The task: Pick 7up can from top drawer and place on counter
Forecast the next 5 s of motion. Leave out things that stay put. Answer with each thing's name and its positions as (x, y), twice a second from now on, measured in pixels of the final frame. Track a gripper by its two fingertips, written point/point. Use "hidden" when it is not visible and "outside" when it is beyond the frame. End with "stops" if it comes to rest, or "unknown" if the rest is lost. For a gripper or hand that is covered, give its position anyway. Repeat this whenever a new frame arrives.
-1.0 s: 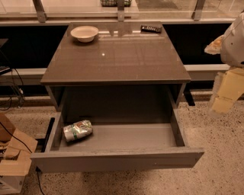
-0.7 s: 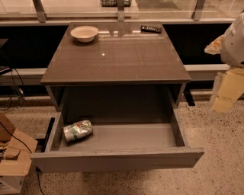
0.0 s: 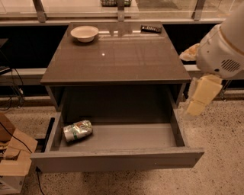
robot gripper with yellow fingers: (180, 57)/(187, 117) (158, 63)/(168, 121) (144, 68)/(157, 123) (128, 70)/(136, 123) (105, 73)/(112, 123) (97, 79)/(103, 127) (89, 86)/(94, 130) (85, 92)/(88, 134) (85, 99)/(87, 139) (88, 109)/(87, 144) (85, 113)/(84, 146)

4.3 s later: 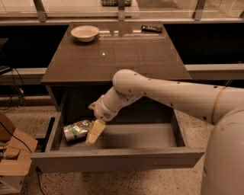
silver and green 7up can: (78, 131) (77, 131) (76, 131) (75, 133) (74, 133) (78, 132) (84, 120) (89, 102) (95, 85) (94, 71) (94, 59)
robot gripper with yellow fingers: (89, 107)/(88, 144) (86, 112)/(85, 145) (83, 117)/(81, 147) (80, 123)/(78, 146) (78, 125)/(77, 142) (84, 124)/(82, 142) (89, 112)/(87, 130) (94, 93)/(93, 112) (100, 75)/(99, 94) (99, 62)/(99, 80) (100, 51)/(100, 68)

